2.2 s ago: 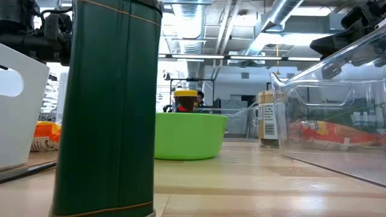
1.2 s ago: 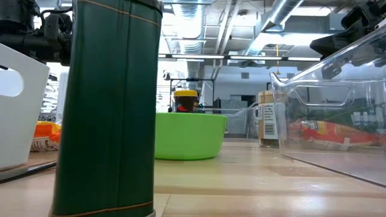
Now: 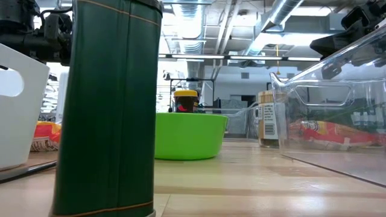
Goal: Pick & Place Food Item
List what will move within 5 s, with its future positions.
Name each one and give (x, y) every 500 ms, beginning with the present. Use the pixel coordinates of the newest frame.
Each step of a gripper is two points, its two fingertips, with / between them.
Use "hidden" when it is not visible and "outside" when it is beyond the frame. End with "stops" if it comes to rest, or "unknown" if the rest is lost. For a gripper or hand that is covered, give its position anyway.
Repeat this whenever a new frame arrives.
robot's right gripper: (310, 47)/(310, 47) (310, 47)/(310, 47) (310, 36)/(310, 36) (311, 19)/(311, 19) (299, 29)/(299, 29) (303, 54)/(303, 54) (310, 61)/(310, 61) (299, 82)/(299, 82) (298, 83)/(298, 83) (307, 87)/(307, 87) (311, 80)/(311, 80)

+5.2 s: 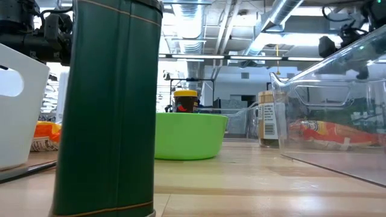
robot's right gripper: (313, 73)/(313, 73) (308, 85)/(308, 85) (300, 99)/(300, 99) (297, 109)/(297, 109) (299, 112)/(300, 112) (296, 112)/(306, 112) (297, 111)/(305, 111) (299, 124)/(306, 122) (302, 129)/(307, 127) (304, 128)/(306, 127) (311, 126)/(311, 126)

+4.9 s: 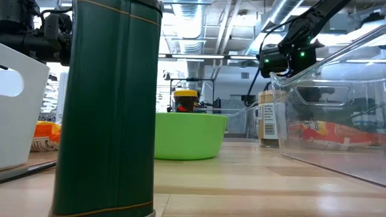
green snack bag: (305, 128) (305, 123) (305, 107) (286, 88) (265, 79) (247, 78) (244, 97) (247, 105) (250, 113) (251, 118) (250, 120)
robot's right gripper: (309, 128)/(309, 128) (305, 109)/(305, 109) (303, 84)/(303, 84) (290, 73)/(290, 73) (258, 44)/(258, 44) (246, 62)/(246, 62) (244, 83)/(244, 83) (248, 97)/(248, 97) (254, 102)/(254, 102) (258, 104)/(258, 104) (256, 104)/(259, 105)

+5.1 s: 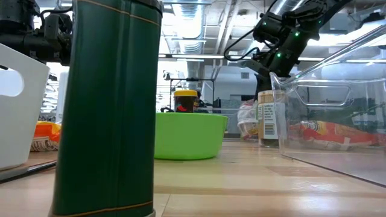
green snack bag: (250, 120) (250, 120) (233, 131) stops
robot's right gripper: (256, 104)/(260, 105) (262, 99)/(266, 101) (265, 101)/(270, 102) (267, 99)/(271, 100) (281, 94)/(285, 95) (295, 94)/(299, 95) (292, 87)/(294, 89) (278, 79)/(280, 82) (265, 71)/(265, 74) (269, 74)/(270, 78) (266, 74)/(270, 82)

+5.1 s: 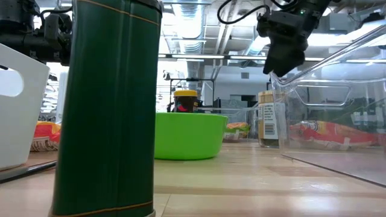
spice jar with barcode label: (273, 119) (273, 119) (273, 119) (273, 119) (273, 119) (272, 119) (272, 119) (270, 113) (267, 105) (261, 70) (284, 35)
robot's right gripper: (265, 74)/(270, 82) (263, 74)/(270, 83) (262, 73)/(271, 84) (264, 78)/(272, 88) (264, 87)/(271, 93) (266, 107)/(272, 109) (268, 109)/(272, 109) (268, 109)/(272, 109) (265, 99)/(269, 101) (256, 54)/(259, 63) (279, 12)/(276, 29)

